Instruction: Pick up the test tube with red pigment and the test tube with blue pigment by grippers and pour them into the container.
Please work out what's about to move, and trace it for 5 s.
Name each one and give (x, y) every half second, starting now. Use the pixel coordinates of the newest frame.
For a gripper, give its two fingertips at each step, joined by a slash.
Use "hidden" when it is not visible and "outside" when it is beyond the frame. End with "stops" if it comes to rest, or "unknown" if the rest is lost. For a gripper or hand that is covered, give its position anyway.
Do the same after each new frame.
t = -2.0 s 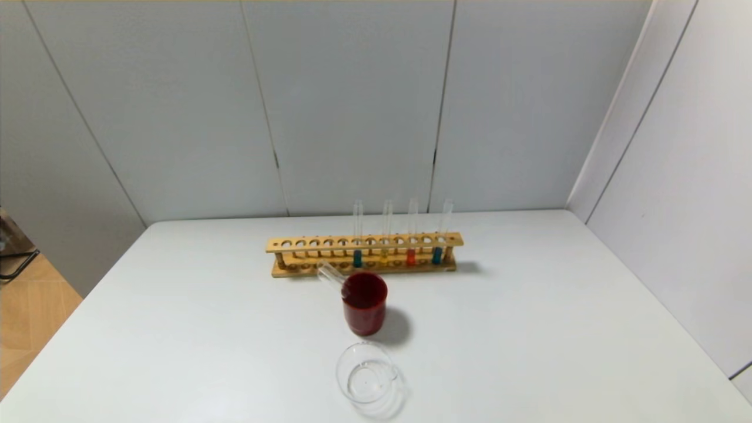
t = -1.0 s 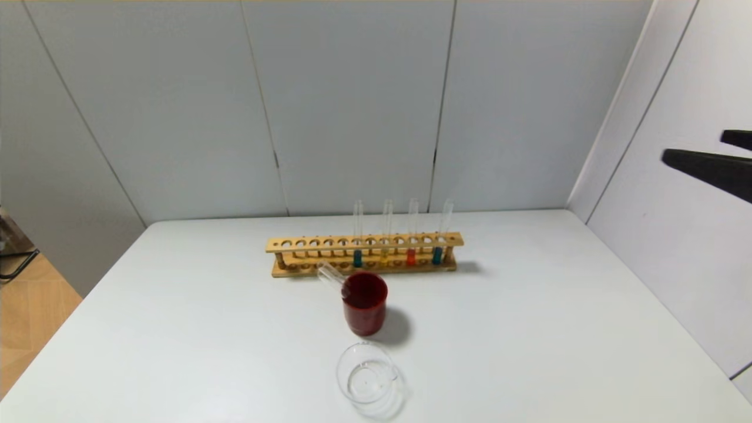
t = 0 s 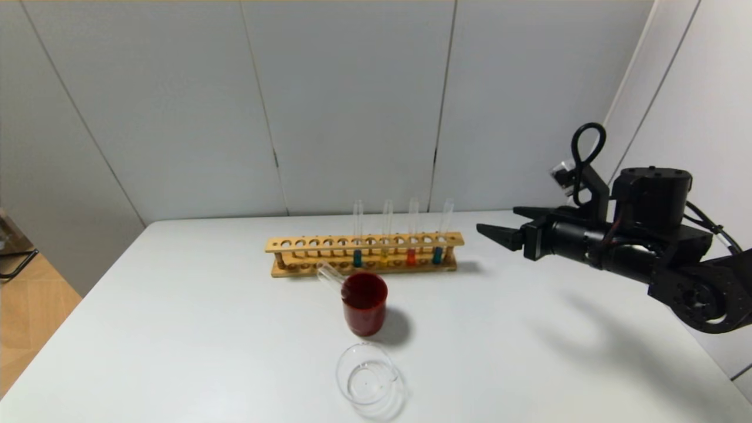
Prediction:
test tube with blue pigment: (442, 233) (442, 233) (442, 233) (442, 233) (442, 233) (443, 232) (444, 223) (450, 226) (461, 253) (471, 280) (465, 308)
black robot gripper: (476, 227)/(512, 209) (446, 247)/(480, 226) (430, 236)/(463, 218) (423, 235)/(455, 216) (422, 233)/(451, 217) (426, 226)/(441, 217) (429, 211)/(437, 205) (432, 213)/(441, 206) (438, 243)/(445, 232) (443, 272)/(450, 258) (432, 304)/(439, 290)

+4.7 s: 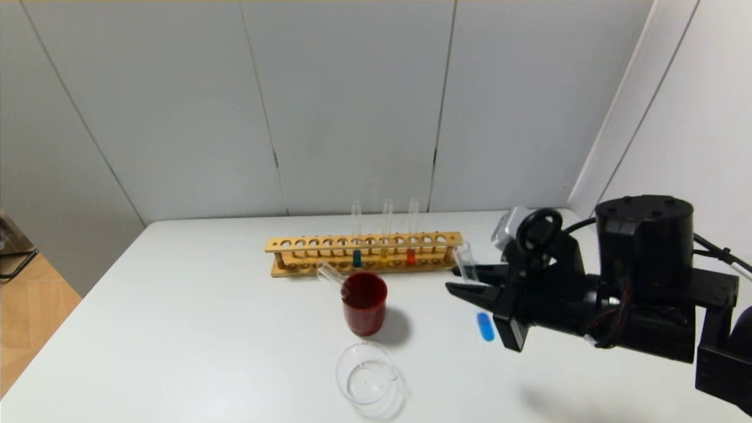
test tube with blue pigment: (476, 293) (456, 321) (441, 324) (431, 330) (423, 330) (418, 326) (415, 325) (412, 322) stops
black robot gripper: (445, 286)/(452, 270) (420, 321)/(428, 306) (408, 327)/(415, 313) (404, 334)/(406, 320) (403, 336)/(398, 323) (403, 333)/(396, 321) (402, 334)/(395, 322) (402, 328)/(395, 316) stops

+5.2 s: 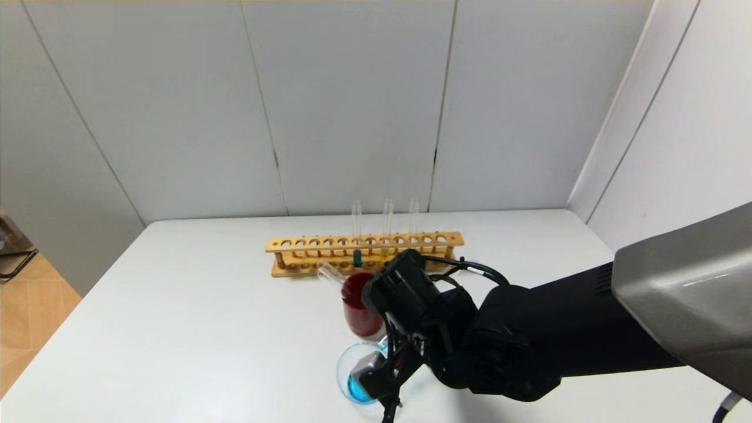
test tube with blue pigment: (410, 316) (406, 313) (402, 309) (399, 304) (390, 300) (377, 295) (369, 293) hidden hidden (370, 234) (364, 260)
black robot gripper: (402, 323)/(394, 313) (397, 322)/(389, 313) (393, 320)/(385, 311) (389, 317)/(381, 308) (380, 312)/(372, 302) (365, 305)/(359, 294) (345, 287)/(345, 276) (331, 244)/(339, 235) (344, 227)/(357, 220) (353, 218)/(368, 213) (343, 246)/(357, 240)

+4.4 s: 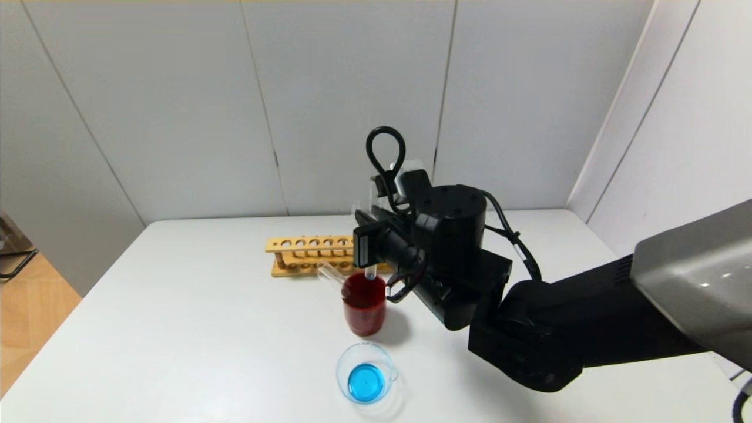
test tube with blue pigment: (371, 229) (365, 255) (354, 277) hidden hidden (368, 278) stops
black robot gripper: (355, 213)/(370, 208) (345, 240)/(359, 234) (341, 259)/(352, 253) (333, 262)/(354, 252) (326, 256)/(363, 242) (349, 229)/(394, 225) (380, 235)/(427, 233) (396, 245)/(442, 241) (396, 237)/(437, 233) (396, 232)/(435, 230) (392, 230)/(430, 227)

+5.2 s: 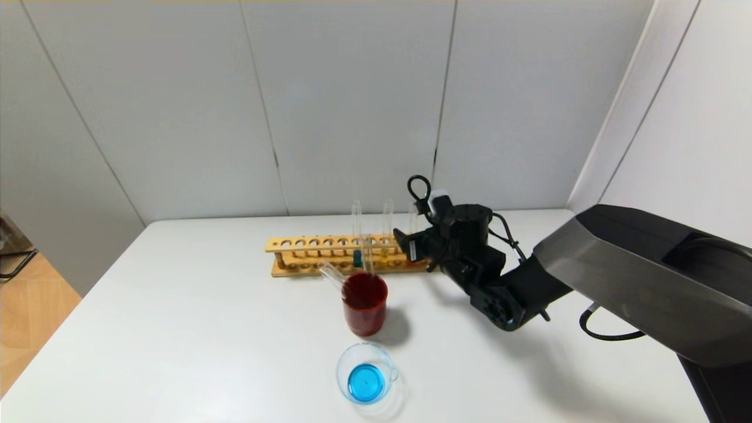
test tube with red pigment: (412, 233) (414, 230) (414, 208) (421, 198) (428, 188) (440, 263) (455, 325) (444, 335) (437, 330) (430, 324) (423, 318)
black robot gripper: (394, 230)/(430, 227) (404, 223)/(415, 218) (403, 200)/(415, 195) (408, 192)/(421, 185) (414, 183)/(427, 175) (422, 260)/(434, 246) (422, 323)/(429, 304) (414, 340)/(415, 325) (414, 335)/(413, 321) (415, 329)/(412, 315) (415, 323)/(411, 309)

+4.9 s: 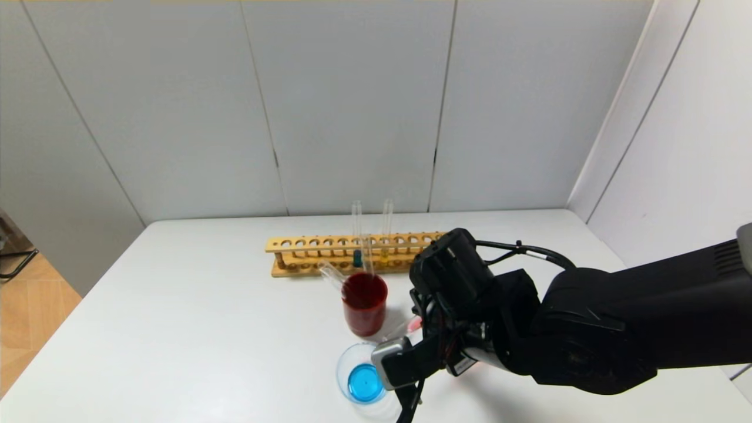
test tube with red pigment: (424, 318) (416, 317) (411, 309) (407, 308) (403, 309) (400, 312) (397, 307) (389, 265) (381, 222) (376, 209) (374, 230)
black robot gripper: (416, 323)/(411, 309) (411, 320)/(406, 307) (406, 312)/(400, 300) (403, 311)/(396, 300) (399, 312)/(392, 301) (397, 316)/(388, 306) (393, 311)/(386, 301) (380, 261)/(383, 253) (368, 212)/(380, 205) (360, 196)/(377, 190) (358, 217)/(374, 212)

